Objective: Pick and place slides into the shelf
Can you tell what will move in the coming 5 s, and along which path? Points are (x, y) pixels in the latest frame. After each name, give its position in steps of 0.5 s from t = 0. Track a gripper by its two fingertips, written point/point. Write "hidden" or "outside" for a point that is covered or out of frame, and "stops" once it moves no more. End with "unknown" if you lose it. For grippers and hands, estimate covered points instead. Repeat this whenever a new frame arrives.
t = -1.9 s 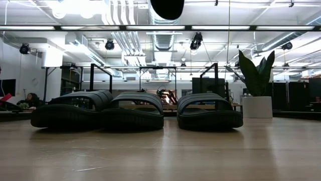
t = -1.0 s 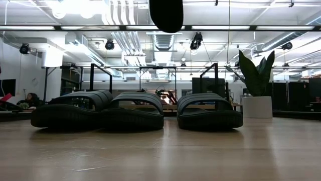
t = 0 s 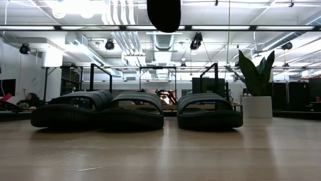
black slide sandal: (164, 11) (162, 11) (161, 11) (151, 8) (148, 8) (153, 13) (165, 9) (176, 8) (176, 7) (171, 10) (174, 7)

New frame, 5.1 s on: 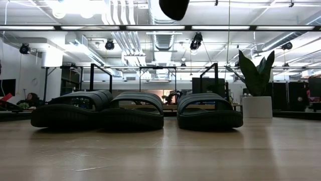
black slide sandal: (174, 6) (177, 3) (181, 3) (183, 4) (179, 3) (177, 3) (174, 3) (175, 2) (175, 1) (170, 3) (170, 4)

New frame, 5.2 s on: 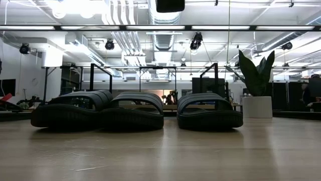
black slide sandal: (170, 5) (169, 3) (165, 3) (159, 6) (143, 25) (130, 48) (124, 65) (119, 80) (118, 88) (117, 95) (117, 95)
robot's left gripper: outside outside outside outside (144, 13)/(144, 13) (137, 44)/(137, 44) (130, 58)/(130, 58) (126, 77)/(126, 77) (125, 83)/(125, 84) (123, 85)/(121, 89) (123, 80)/(121, 85)

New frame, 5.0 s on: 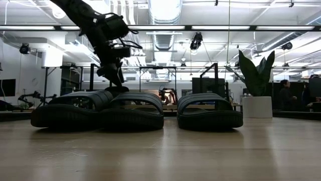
robot's left gripper: (123, 80)/(121, 85) (118, 89)/(117, 94) (119, 87)/(119, 87) (120, 84)/(120, 84) (121, 90)/(121, 91) (121, 86)/(120, 92) (117, 83)/(115, 90) (123, 63)/(123, 68) outside outside outside

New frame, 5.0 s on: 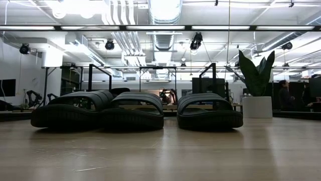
black slide sandal: (208, 113) (208, 113) (208, 113) (206, 113) (204, 113) (202, 114) (200, 114) (197, 107) (181, 63) (178, 10) (178, 1)
robot's right gripper: outside outside (206, 40)/(202, 54) (197, 77)/(194, 85) (207, 92)/(203, 99) (218, 84)/(214, 95) (215, 94)/(213, 102) (216, 91)/(216, 92) (198, 49)/(198, 49) outside outside

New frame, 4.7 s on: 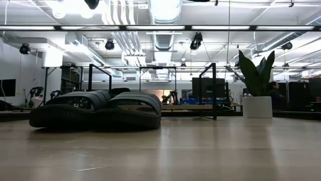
black slide sandal: (186, 0) (173, 1) (172, 1) (172, 1) (173, 1) hidden hidden hidden (166, 3) stops
robot's left gripper: outside outside outside outside outside outside outside (144, 6)/(144, 4) (146, 10)/(146, 9) (145, 8)/(145, 6) (144, 5)/(144, 3)

